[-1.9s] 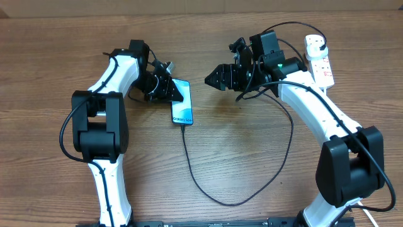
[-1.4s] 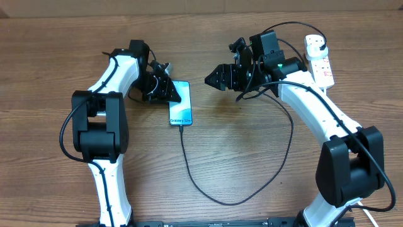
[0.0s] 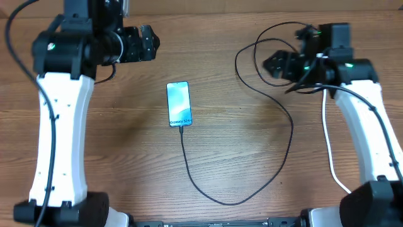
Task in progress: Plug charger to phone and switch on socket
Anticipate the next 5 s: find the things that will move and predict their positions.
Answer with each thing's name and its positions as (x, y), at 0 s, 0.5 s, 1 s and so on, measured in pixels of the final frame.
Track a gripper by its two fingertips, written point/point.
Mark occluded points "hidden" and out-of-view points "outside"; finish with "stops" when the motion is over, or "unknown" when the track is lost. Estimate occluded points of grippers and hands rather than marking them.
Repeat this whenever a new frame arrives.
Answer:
robot's right gripper: (268, 65)/(288, 70) (331, 42)/(354, 59) (333, 36)/(354, 51) (334, 54)/(353, 70) (332, 57)/(350, 73) (332, 58)/(351, 73) (328, 59)/(346, 74) (326, 61)/(344, 76) (331, 55)/(354, 72) (349, 26)/(376, 45) (328, 45)/(368, 57)

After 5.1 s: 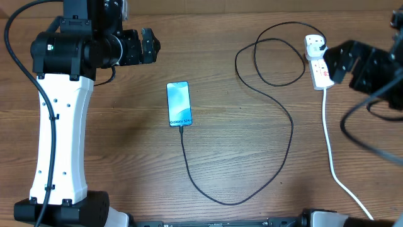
robot's left gripper: (121, 52)/(156, 47) (121, 52)/(156, 47) (121, 52)/(156, 47) (121, 52)/(156, 47) (121, 52)/(156, 47) (121, 52)/(156, 47) (121, 52)/(156, 47) (111, 39)/(148, 38) (112, 79)/(150, 89) (114, 120)/(149, 128) (116, 130)/(150, 137)
robot's right gripper: (328, 57)/(368, 69) (332, 72)/(375, 80) (336, 64)/(385, 61) (305, 113)/(342, 109) (288, 124)/(321, 121) (284, 128)/(315, 126) stops

